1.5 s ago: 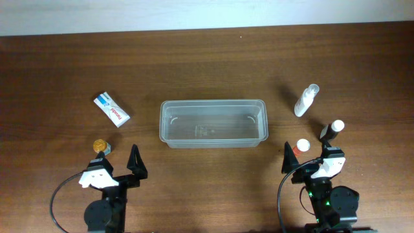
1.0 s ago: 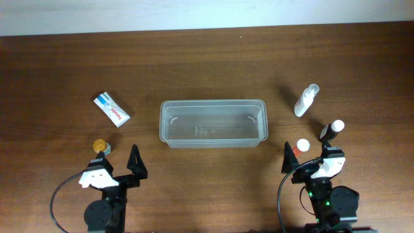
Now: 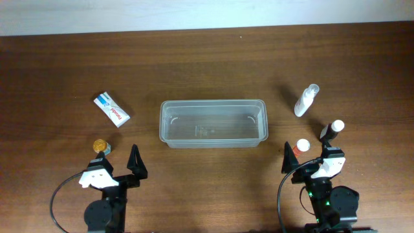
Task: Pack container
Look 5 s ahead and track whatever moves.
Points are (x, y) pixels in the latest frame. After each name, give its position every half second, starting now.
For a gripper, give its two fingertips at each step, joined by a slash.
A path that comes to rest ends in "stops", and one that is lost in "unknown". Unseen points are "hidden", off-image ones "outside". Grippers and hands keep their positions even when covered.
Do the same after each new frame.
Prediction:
robot's right gripper: (287, 144)/(319, 141) (287, 144)/(319, 141) (287, 144)/(319, 141) (287, 144)/(319, 141) (287, 144)/(319, 141) (283, 143)/(314, 136) (305, 134)/(343, 132) (296, 98)/(331, 102) (298, 93)/(332, 100) (312, 75)/(349, 83) (306, 84)/(338, 91)

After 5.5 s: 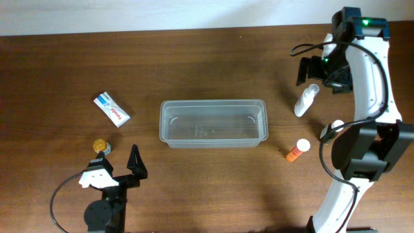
white spray bottle: (306, 100) (306, 100) (306, 100) (306, 100) (303, 90) (264, 76) (225, 96) (234, 111) (240, 116) (244, 116) (248, 119)
robot's right gripper: (298, 84)/(329, 92) (292, 91)/(320, 97) (295, 97)/(311, 100) (301, 98)/(307, 99) (303, 85)/(310, 86) (250, 74)/(257, 72) (217, 98)/(224, 96) (228, 112)/(235, 111) (233, 113)/(241, 112) (239, 110)/(246, 109) (242, 117)/(249, 117)

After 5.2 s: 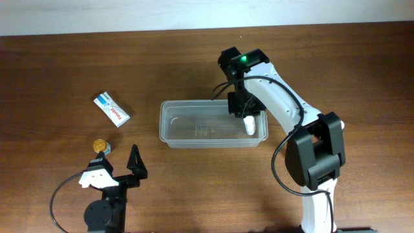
robot's right gripper: (244, 117)/(251, 117) (243, 116)/(253, 115) (242, 117)/(256, 116) (246, 97)/(266, 96) (255, 71)/(289, 71) (298, 124)/(334, 129) (293, 136)/(326, 142) (335, 123)/(364, 140) (323, 121)/(349, 135) (318, 120)/(342, 132) (321, 129)/(336, 135)

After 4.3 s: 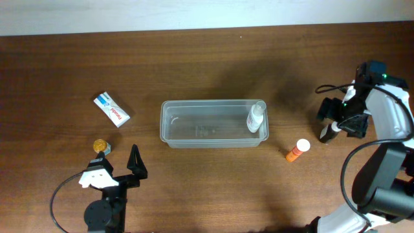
dark bottle with white cap: (331, 131) (331, 131) (331, 131) (334, 128) (336, 94) (283, 85) (249, 100) (243, 108) (239, 114) (238, 117) (238, 118)
robot's right gripper: (318, 121)/(344, 134) (321, 123)/(340, 131) (325, 131)/(332, 134) (330, 127)/(336, 129) (332, 94)/(338, 97) (281, 89)/(288, 88) (244, 103)/(251, 102) (236, 112)/(243, 112) (235, 117)/(241, 117) stops

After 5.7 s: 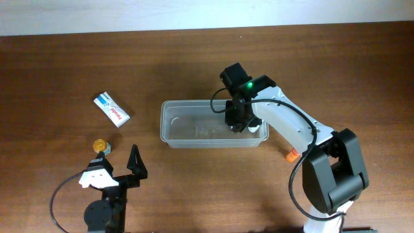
orange tube with white cap: (298, 150) (298, 150) (298, 150) (298, 150) (298, 150) (298, 150) (298, 150) (298, 150) (298, 151) (301, 148) (286, 130)
robot's right gripper: (234, 122)/(246, 123) (232, 120)/(245, 121) (233, 108)/(246, 109) (243, 96)/(261, 96) (262, 101)/(292, 99) (307, 137)/(334, 145) (291, 142)/(316, 149) (291, 148)/(310, 153) (295, 148)/(304, 150) (297, 151)/(303, 153) (298, 119)/(305, 120)

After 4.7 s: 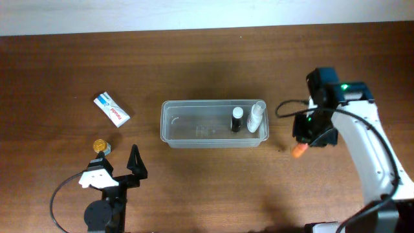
orange tube with white cap: (303, 146) (275, 119) (259, 120) (253, 128) stops
robot's left gripper: (104, 152)/(134, 146) (104, 152)/(134, 146) (104, 152)/(134, 146) (104, 152)/(134, 146) (104, 152)/(134, 146) (104, 152)/(134, 146) (104, 152)/(134, 146) (104, 152)/(134, 146) (104, 152)/(134, 146) (98, 149)/(129, 142) (78, 137)/(117, 130)
robot's right gripper: (300, 142)/(307, 144) (280, 114)/(287, 114) (257, 117)/(264, 117) (251, 126)/(257, 126) (250, 133)/(256, 133) (250, 131)/(258, 131) (246, 131)/(262, 131) (240, 114)/(263, 114) (312, 89)/(349, 101) (354, 91)/(389, 112) (354, 91)/(389, 112)

